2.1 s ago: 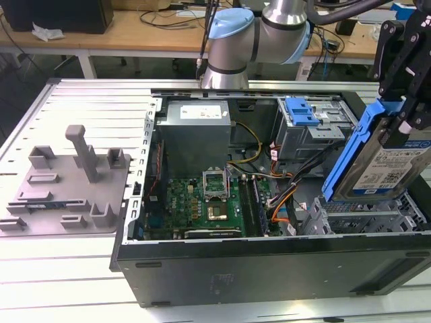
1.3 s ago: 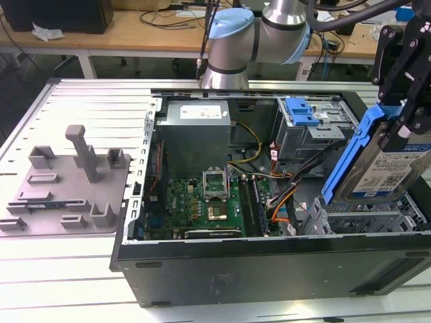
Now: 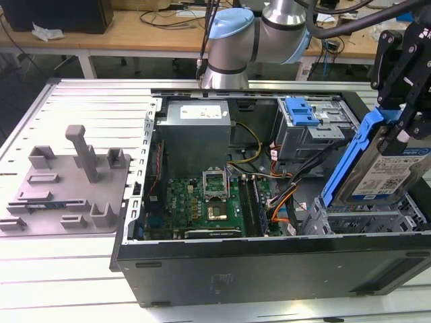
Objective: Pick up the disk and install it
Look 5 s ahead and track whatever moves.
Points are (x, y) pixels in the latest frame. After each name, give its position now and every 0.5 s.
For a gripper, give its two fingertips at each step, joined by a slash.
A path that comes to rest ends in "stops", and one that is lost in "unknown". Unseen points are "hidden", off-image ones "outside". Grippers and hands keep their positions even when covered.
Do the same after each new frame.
hard disk in blue caddy: (383, 161) (382, 163) (381, 165) (380, 168) (379, 169) (378, 172) (376, 175) (373, 179) (371, 182) (369, 186) (361, 199)
gripper: (377, 129)/(389, 144) (376, 131)/(388, 147) (375, 133)/(387, 149) (373, 136)/(385, 152) (372, 138)/(383, 154) (371, 141)/(382, 157) (368, 144)/(379, 160) (366, 148)/(377, 164) (364, 152)/(374, 168) (362, 156)/(372, 172) (360, 157)/(371, 175)

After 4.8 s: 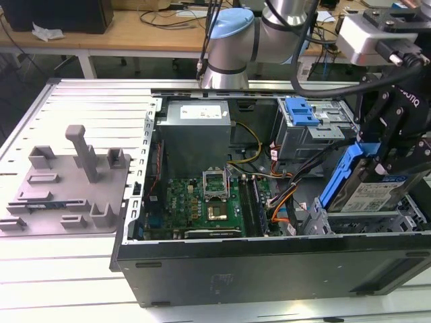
hard disk in blue caddy: (368, 188) (352, 216) (349, 221) stops
gripper: (361, 158)/(370, 174) (359, 156)/(372, 177) (358, 154)/(373, 178) (358, 154)/(373, 178) (358, 154)/(373, 178) (357, 153)/(372, 176) (349, 141)/(363, 160) (344, 134)/(359, 150) (359, 134)/(375, 149) (372, 133)/(389, 147) (375, 132)/(393, 145)

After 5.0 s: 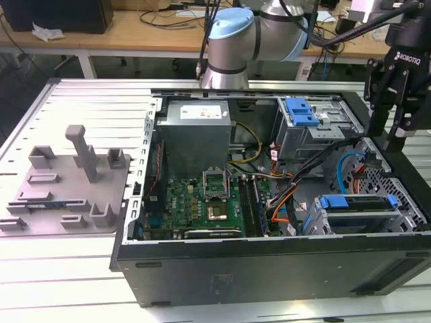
gripper: (375, 132)/(393, 145) (376, 130)/(392, 142) (373, 132)/(387, 144) (382, 133)/(396, 145) (383, 133)/(397, 144) (379, 135)/(391, 146) (378, 138)/(389, 148) (376, 139)/(387, 148) (376, 141)/(387, 150) (375, 147)/(382, 153) (374, 149)/(381, 154)

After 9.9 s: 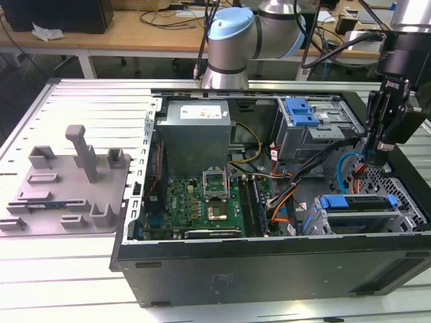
black power connector with red and orange wires: (370, 164) (369, 164) (368, 164) (369, 163) (370, 163) (372, 164) (373, 166) (372, 167) (372, 169) (372, 171) (373, 173)
gripper: (373, 154)/(378, 160) (374, 156)/(376, 158) (374, 156)/(376, 158) (374, 156)/(375, 158) (375, 155)/(377, 157) (377, 157)/(379, 159) (379, 158)/(380, 160) (377, 160)/(379, 162) (377, 162)/(378, 164) stops

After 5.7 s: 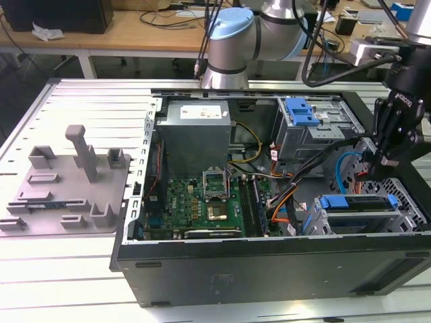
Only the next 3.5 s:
black power connector with red and orange wires: (374, 176) (374, 177) (374, 179) (375, 180) (375, 182) (375, 184) (375, 186) (374, 188)
gripper: (379, 169)/(381, 171) (379, 171)/(381, 174) (379, 172)/(381, 175) (380, 172)/(382, 175) (380, 174)/(382, 177) (379, 179)/(381, 182) stops

